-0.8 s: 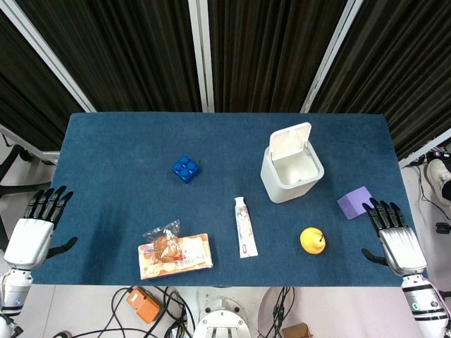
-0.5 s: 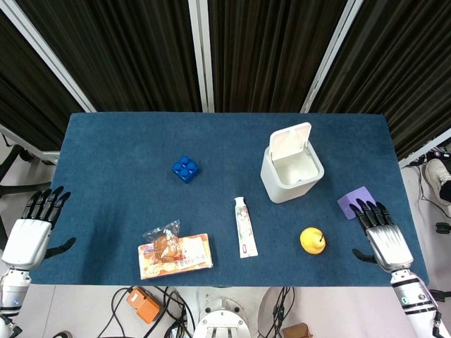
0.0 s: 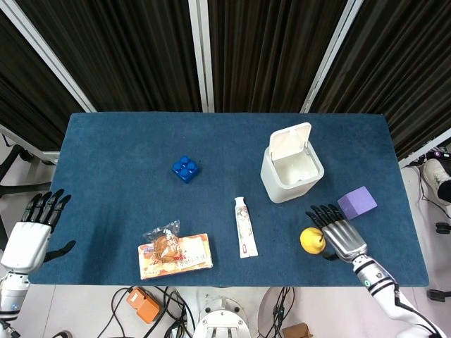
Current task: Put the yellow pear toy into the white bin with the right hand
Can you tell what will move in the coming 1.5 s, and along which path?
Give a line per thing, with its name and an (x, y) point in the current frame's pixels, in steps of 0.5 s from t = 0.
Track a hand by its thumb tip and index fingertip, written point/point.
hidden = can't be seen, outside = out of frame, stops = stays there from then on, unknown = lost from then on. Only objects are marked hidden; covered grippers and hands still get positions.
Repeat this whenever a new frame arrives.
yellow pear toy: (313, 240) (315, 229) (311, 191) (292, 171)
right robot hand: (317, 251)/(307, 213) (315, 241)/(309, 211) (308, 205)/(305, 176) (307, 189)/(302, 150)

